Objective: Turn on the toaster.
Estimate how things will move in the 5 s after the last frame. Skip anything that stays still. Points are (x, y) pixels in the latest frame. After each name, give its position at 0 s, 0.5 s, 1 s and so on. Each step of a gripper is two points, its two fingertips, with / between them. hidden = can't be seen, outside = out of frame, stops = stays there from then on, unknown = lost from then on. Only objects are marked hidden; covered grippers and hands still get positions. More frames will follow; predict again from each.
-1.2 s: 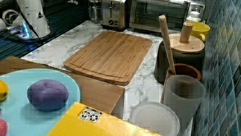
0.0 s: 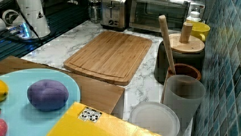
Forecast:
black toaster lever: (110, 6) (110, 6) (110, 6) (110, 6) (110, 6) (110, 7) (110, 8) (110, 8) (110, 10) (110, 13) (110, 16)
robot gripper: outside outside outside outside outside outside outside outside (108, 9)/(111, 9) (108, 12)/(111, 13) (108, 15)/(111, 15)

